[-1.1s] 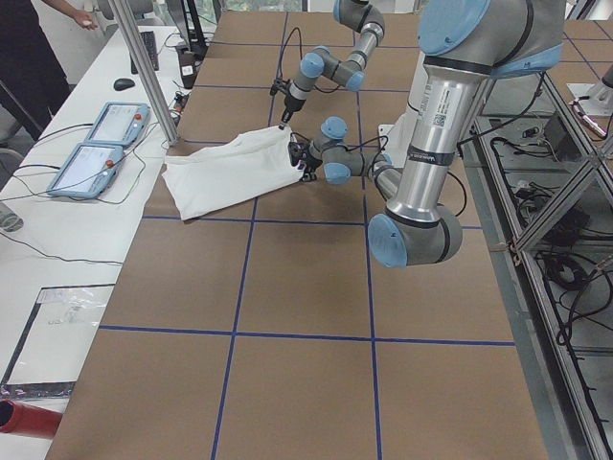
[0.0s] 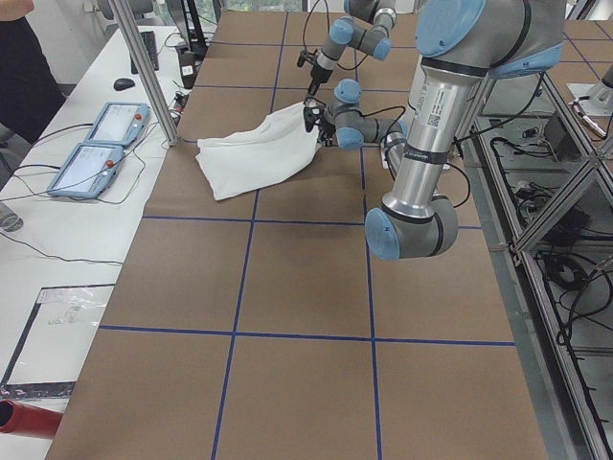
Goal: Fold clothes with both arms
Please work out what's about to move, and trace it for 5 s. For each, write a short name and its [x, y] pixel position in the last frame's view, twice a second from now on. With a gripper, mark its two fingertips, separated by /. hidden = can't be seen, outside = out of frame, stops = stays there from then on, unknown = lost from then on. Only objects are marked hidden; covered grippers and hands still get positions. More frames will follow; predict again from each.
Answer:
white garment: [261, 154] [295, 142] [305, 141] [298, 145] [294, 145] stops
robot's left gripper: [320, 141]/[319, 141] [356, 110]/[356, 110] [334, 118]/[334, 118] [290, 137]/[290, 137] [272, 158]/[272, 157] [264, 160]/[267, 151] [256, 165]/[267, 148] [254, 165]/[266, 149] [254, 165]/[265, 149] [252, 166]/[265, 150] [240, 193]/[260, 177]
robot's right gripper: [307, 105]/[307, 104] [340, 81]/[340, 80] [323, 84]/[324, 83] [298, 98]/[298, 97] [283, 114]/[283, 113] [273, 116]/[277, 109] [286, 131]/[291, 118] [277, 142]/[281, 131] [253, 127]/[255, 122] [240, 102]/[242, 97] [255, 52]/[255, 40]

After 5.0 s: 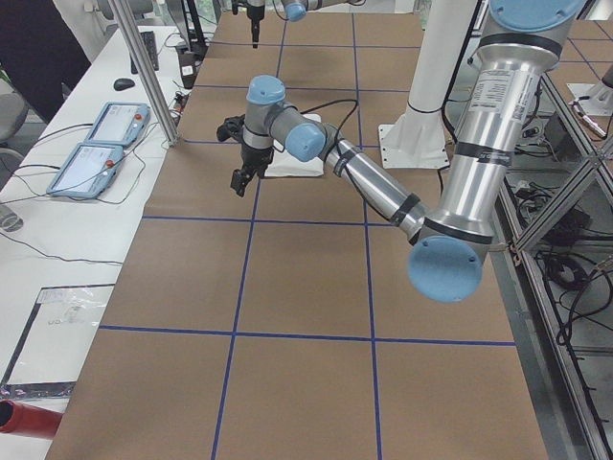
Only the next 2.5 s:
robot's left gripper: [241, 196]/[260, 179] [264, 272]/[277, 245] [288, 310]/[295, 278] [293, 317]/[301, 284] stops
robot's right gripper: [256, 50]/[256, 38] [288, 15]/[284, 6] [309, 9]/[306, 1] stops

